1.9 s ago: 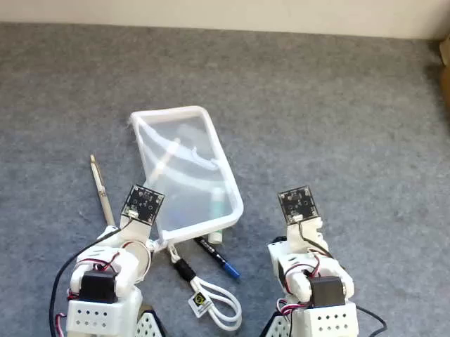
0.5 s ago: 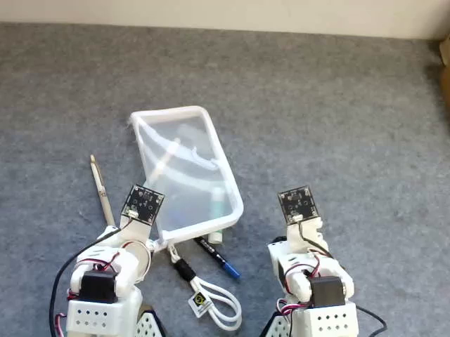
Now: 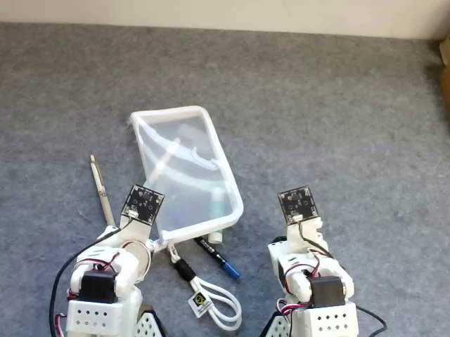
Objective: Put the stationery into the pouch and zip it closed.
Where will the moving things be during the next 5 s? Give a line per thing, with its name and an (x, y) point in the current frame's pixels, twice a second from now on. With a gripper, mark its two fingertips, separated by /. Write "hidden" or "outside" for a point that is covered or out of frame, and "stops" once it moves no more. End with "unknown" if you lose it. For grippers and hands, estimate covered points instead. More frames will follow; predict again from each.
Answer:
right gripper: (283, 239)/(290, 237) (283, 239)/(290, 237) (281, 230)/(288, 228) (242, 227)/(248, 224) (217, 242)/(223, 232) (192, 258)/(197, 241) (175, 266)/(179, 248) (180, 265)/(186, 258) (193, 262)/(199, 255) (197, 265)/(203, 255) (198, 270)/(211, 254)

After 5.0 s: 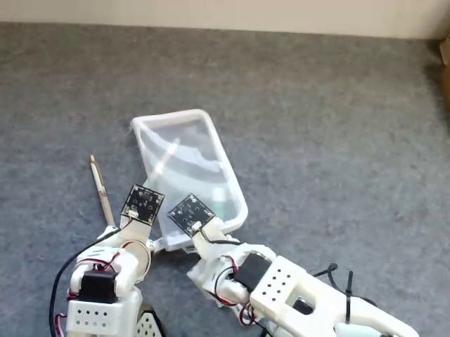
translucent white zipper pouch: (189, 179) (189, 179) (185, 173) (188, 172) (191, 166) (191, 165) (186, 158) (182, 151) (177, 151) (171, 153) (168, 154)
left gripper: (127, 237)/(134, 239) (127, 237)/(134, 239) (127, 237)/(134, 239) (127, 236)/(134, 238) (121, 205)/(129, 207) (126, 206)/(171, 224) (130, 201)/(159, 212) (134, 196)/(147, 199) (129, 196)/(137, 197) (121, 197)/(129, 198) (115, 198)/(122, 198)
right gripper: (198, 270)/(211, 254) (202, 267)/(208, 261) (197, 259)/(205, 251) (204, 252)/(212, 244) (205, 235)/(217, 225) (204, 234)/(217, 224) (203, 232)/(215, 223) (201, 231)/(214, 221) (218, 218)/(230, 211) (240, 204)/(251, 198) (254, 192)/(264, 188)

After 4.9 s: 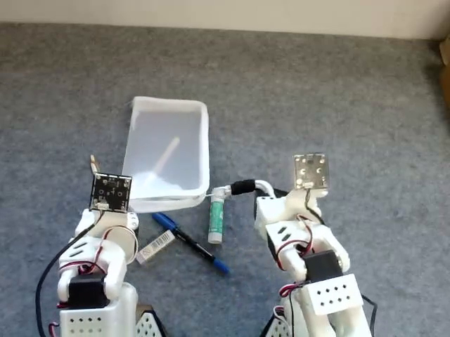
translucent white zipper pouch: (167, 154) (169, 154) (170, 156) (167, 164) (164, 171) (162, 173) (160, 175) (157, 173) (148, 170) (128, 167) (101, 163)
left gripper: (115, 198)/(122, 199) (115, 196)/(122, 197) (116, 195)/(123, 196) (113, 196)/(120, 197) (111, 196)/(118, 198) (110, 197)/(117, 198) (106, 200)/(113, 201) (102, 191)/(109, 193) (94, 182)/(101, 183) (75, 179)/(82, 179) (50, 181)/(57, 179)
right gripper: (257, 192)/(267, 188) (243, 195)/(253, 190) (232, 199)/(242, 192) (234, 205)/(244, 199) (237, 211)/(246, 205) (248, 218)/(257, 212) (239, 237)/(247, 230) (234, 236)/(276, 214) (236, 223)/(307, 196) (236, 207)/(302, 192) (220, 204)/(263, 195)

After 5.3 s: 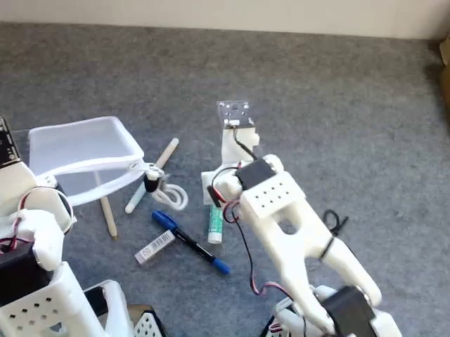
green and white glue stick: (217, 215) (217, 215) (217, 215) (218, 216) (219, 217) (221, 221) (223, 226) (222, 227) (223, 227) (221, 227) (219, 227)
right gripper: (210, 202)/(239, 197) (210, 207)/(236, 202) (209, 211)/(233, 208) (210, 213)/(230, 212) (212, 215)/(228, 213) (213, 217)/(228, 215) (214, 221)/(229, 217) (213, 222)/(228, 218) (214, 222)/(228, 218) (212, 222)/(227, 217) (209, 221)/(225, 217)

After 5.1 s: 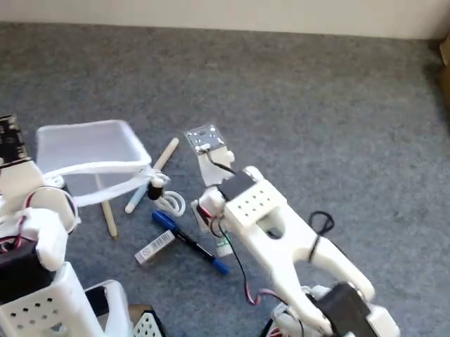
translucent white zipper pouch: (93, 162) (120, 155) (130, 145) (132, 143) (133, 143) (134, 143) (134, 144) (134, 143) (134, 143) (133, 145) (133, 150)
green and white glue stick: (219, 227) (211, 203) (211, 177) (202, 156) (177, 150) (152, 143) (137, 134) (131, 130) (128, 122) (131, 126) (139, 141)
left gripper: (42, 180)/(49, 178) (66, 163)/(73, 163) (78, 140)/(85, 139) (82, 140)/(89, 138) (83, 140)/(90, 138) stops
right gripper: (209, 221)/(224, 217) (199, 197)/(217, 190) (198, 176)/(221, 168) (191, 155)/(218, 147) (166, 151)/(194, 138) (142, 144)/(170, 130) (124, 135)/(149, 123) (117, 131)/(139, 117) (114, 123)/(134, 108) (117, 126)/(137, 112) (126, 141)/(146, 128)

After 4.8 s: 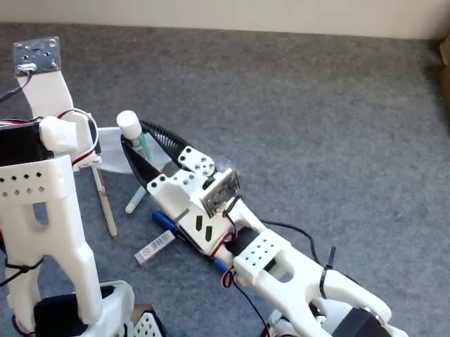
translucent white zipper pouch: (133, 149) (134, 152) (134, 148) (131, 156) (103, 151) (81, 143) (77, 143) (73, 144) stops
green and white glue stick: (134, 136) (146, 150) (129, 147) (118, 149) (92, 150) (71, 152) (67, 154) (62, 155) stops
blue and black marker: (191, 242) (191, 242) (191, 242) (191, 242) (191, 242) hidden hidden hidden (183, 244) (183, 242) (179, 235)
beige pen with gold clip: (103, 197) (103, 197) (103, 197) (103, 197) (103, 197) (101, 197) (98, 198) (95, 199) stops
left gripper: (86, 140)/(93, 138) (86, 140)/(94, 138) (87, 140)/(94, 138) (84, 140)/(91, 139) (55, 142)/(62, 139) (32, 146)/(38, 142) (28, 148)/(34, 144) (23, 150)/(30, 145) stops
right gripper: (122, 136)/(141, 122) (134, 149)/(153, 136) (136, 152)/(162, 128) (130, 184)/(155, 152) (131, 215)/(158, 182) (140, 233)/(170, 203) (148, 234)/(174, 209) (156, 235)/(178, 216) (162, 234)/(176, 223) (162, 231)/(171, 222) (154, 218)/(163, 210)

